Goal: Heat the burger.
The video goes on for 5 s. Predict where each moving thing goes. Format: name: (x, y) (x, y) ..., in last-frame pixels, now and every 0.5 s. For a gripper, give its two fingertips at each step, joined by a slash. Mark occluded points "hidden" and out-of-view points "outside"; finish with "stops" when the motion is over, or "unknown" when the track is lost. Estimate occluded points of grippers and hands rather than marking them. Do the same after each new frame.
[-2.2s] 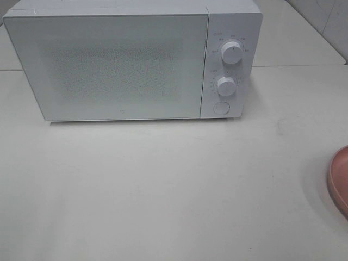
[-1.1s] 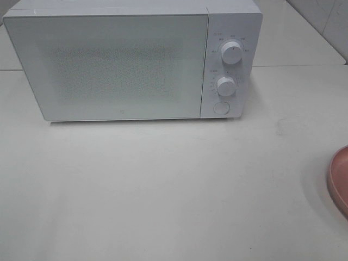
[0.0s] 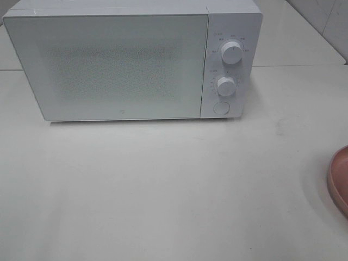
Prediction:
black robot gripper: outside outside (312, 61)/(316, 61) (282, 80)/(286, 80) (250, 94)/(254, 94) (230, 104)/(235, 104) (221, 109)/(225, 110) (231, 107)/(234, 109) (239, 115)/(240, 118) (243, 124)/(243, 128) (238, 119)/(238, 123)

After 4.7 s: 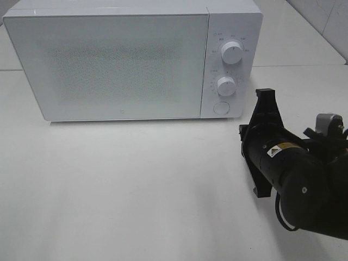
white microwave door: (111, 66) (111, 66) (111, 66) (111, 66) (111, 66) (111, 66) (111, 66) (109, 79) (84, 109) (47, 132) (42, 133)
black robot gripper: (243, 128)/(243, 132) (235, 113)/(235, 116) (227, 111)/(227, 114) (224, 109)/(224, 112) (222, 108)/(222, 111) (222, 107)/(222, 110) (221, 107)/(221, 110) (220, 107)/(220, 110) (220, 107)/(220, 110) (221, 107)/(221, 110) (225, 106)/(225, 109)

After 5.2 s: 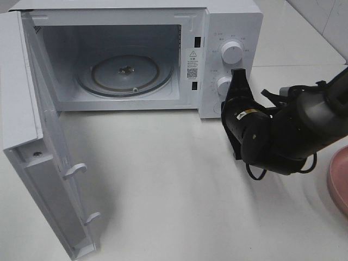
black robot gripper: (227, 106)/(227, 109) (231, 118)/(232, 121) (250, 135)/(253, 137) (289, 162)/(295, 164) (320, 174)/(337, 168) (322, 171)/(347, 162) (328, 185)/(347, 176) (318, 195)/(346, 184) (320, 196)/(345, 185) (328, 195)/(339, 189) (339, 197)/(345, 191)

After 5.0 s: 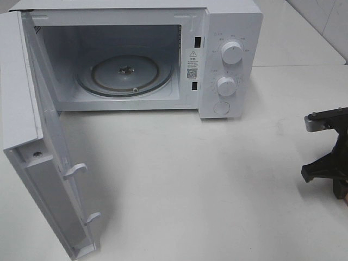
pink plate: (346, 184) (347, 179) (347, 177) hidden hidden (333, 159) (313, 157) (287, 158) (256, 157) (213, 150) (186, 148)
burger with lettuce and cheese: hidden hidden hidden hidden hidden hidden (328, 130) (293, 131) (252, 127) (204, 115) (178, 113)
black robot gripper: (339, 197)/(345, 191) (342, 190)/(347, 185) (343, 186)/(347, 181) (341, 185)/(345, 179) (338, 184)/(341, 177) (327, 179)/(329, 171) (316, 170)/(318, 161) (301, 153)/(304, 143) (270, 150)/(272, 141) (235, 140)/(235, 130) (216, 135)/(216, 125)

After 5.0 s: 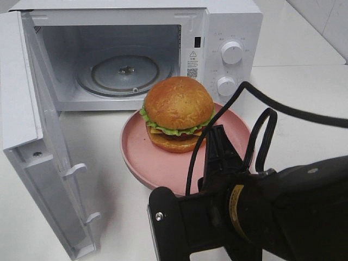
pink plate: (186, 149) (179, 125) (167, 120) (155, 128) (147, 128) (145, 127) (139, 120) (131, 108) (122, 96) (116, 84) (112, 81)
burger with lettuce and cheese: (178, 114) (170, 93) (158, 89) (148, 99) (141, 99) (139, 99) (135, 92) (129, 81) (123, 69) (118, 58) (114, 57)
black robot gripper: (216, 136)/(216, 126) (210, 108)/(209, 98) (199, 96)/(199, 88) (191, 100)/(191, 92) (188, 100)/(187, 92) (184, 101)/(183, 94) (176, 95)/(175, 88) (165, 83)/(165, 76) (154, 71)/(154, 65) (148, 60)/(148, 53) (139, 58)/(139, 52)

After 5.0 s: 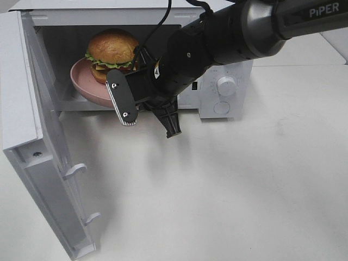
pink plate: (112, 80) (111, 73) (109, 67) (110, 66) (117, 68) stops
burger with lettuce and cheese: (114, 57) (112, 50) (110, 45) (111, 45) (118, 47) stops
black robot gripper: (139, 58)/(139, 52) (134, 53)/(134, 47) (130, 48)/(130, 42) (128, 49)/(128, 43) (133, 55)/(133, 46) (133, 69)/(132, 44) (133, 82)/(132, 42) (139, 100)/(138, 41) (150, 108)/(152, 42) (163, 114)/(170, 45) (176, 117)/(188, 46)

